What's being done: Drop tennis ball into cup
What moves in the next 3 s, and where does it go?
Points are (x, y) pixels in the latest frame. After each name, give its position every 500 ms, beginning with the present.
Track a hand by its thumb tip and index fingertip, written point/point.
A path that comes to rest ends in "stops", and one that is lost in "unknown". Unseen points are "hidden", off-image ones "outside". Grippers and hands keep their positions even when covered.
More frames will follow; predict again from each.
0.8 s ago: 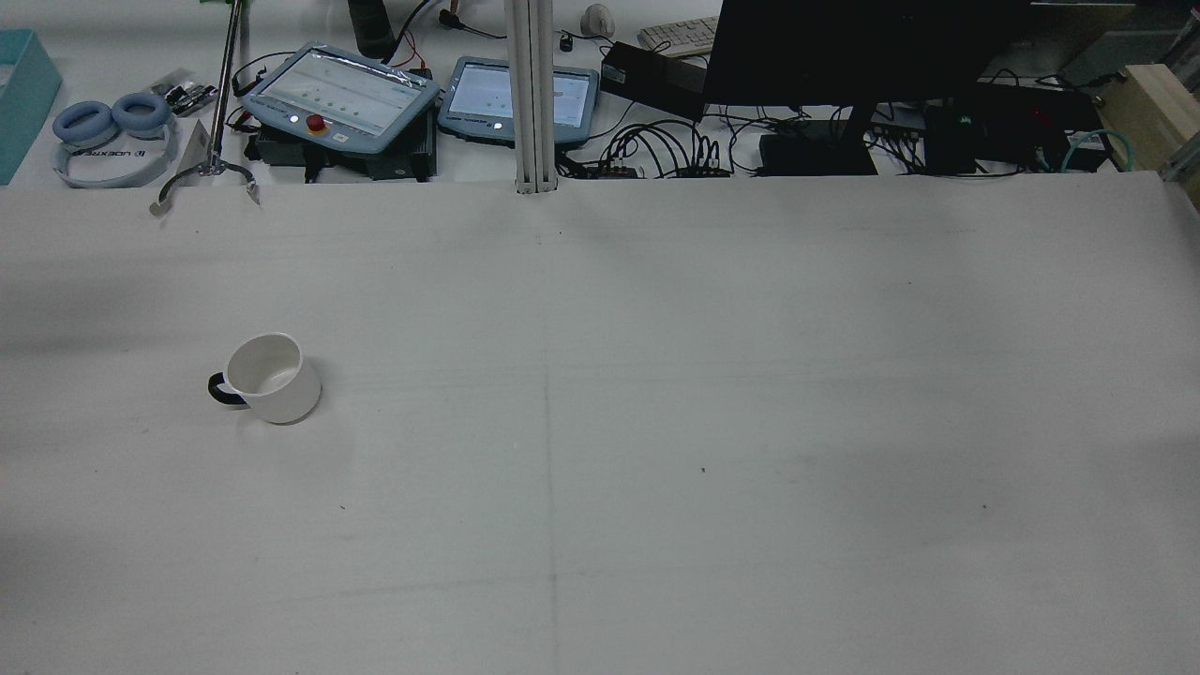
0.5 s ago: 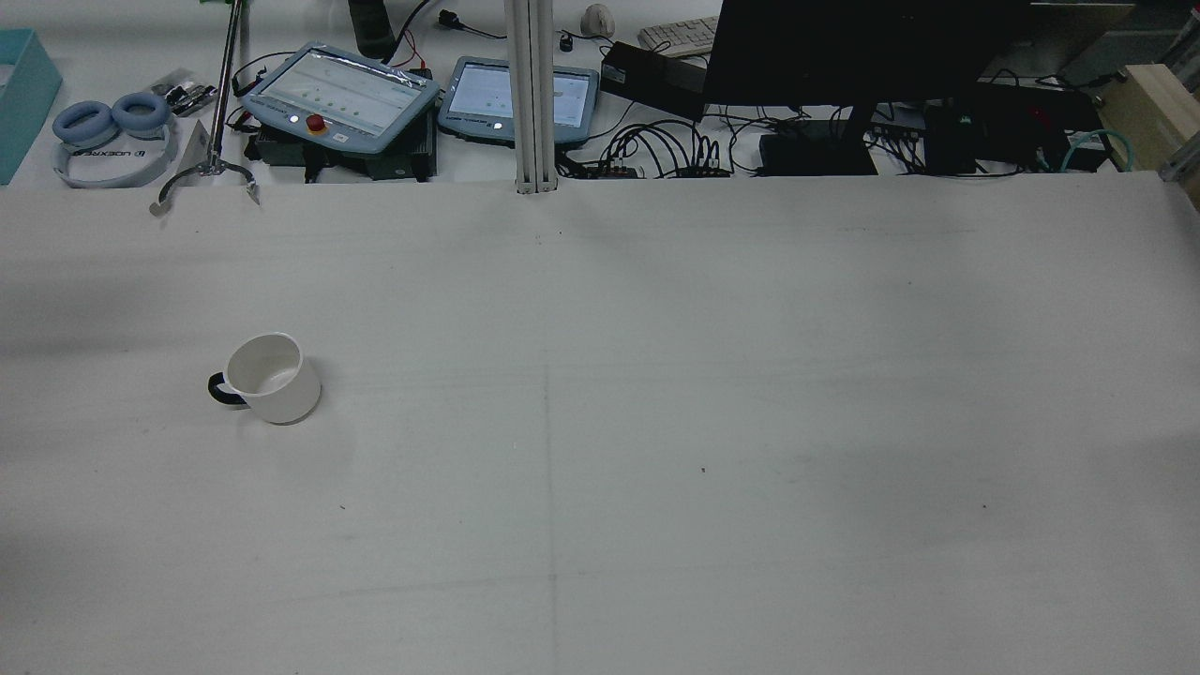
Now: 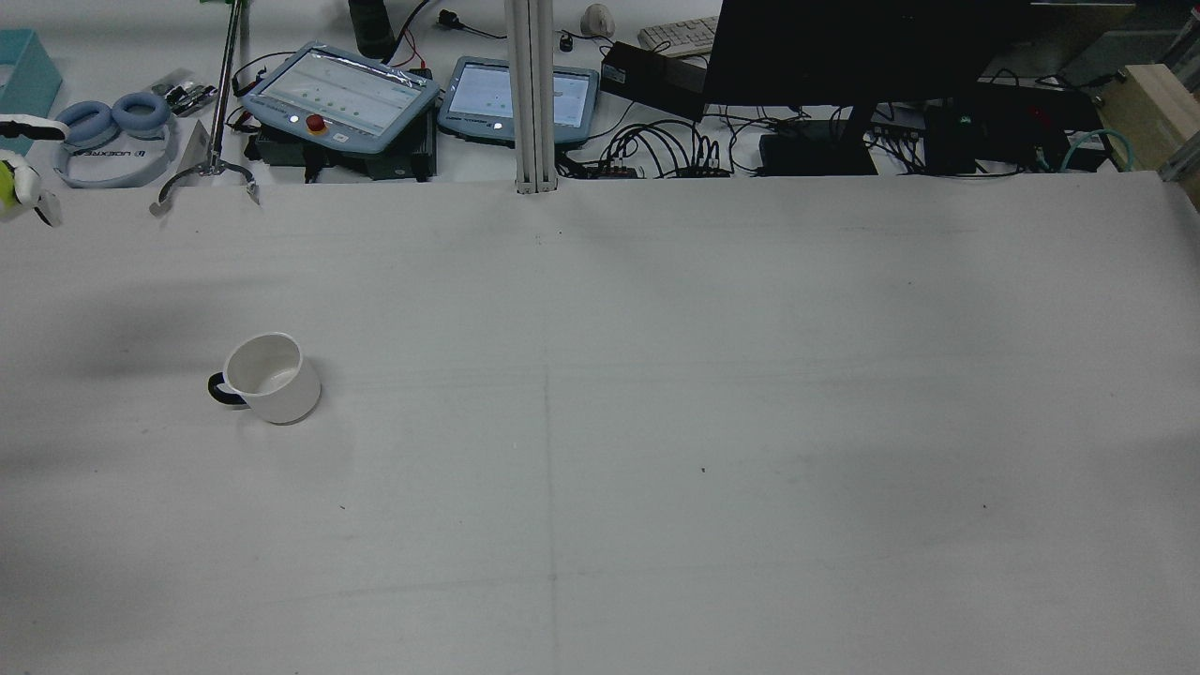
yellow tennis ball: (2, 184) (176, 292) (209, 322) (241, 352) (265, 373) stops
black and white robot hand: (17, 210)/(51, 223) (182, 321)/(235, 326) (196, 325)/(258, 321) (207, 327)/(276, 313) (203, 323)/(268, 283) outside outside

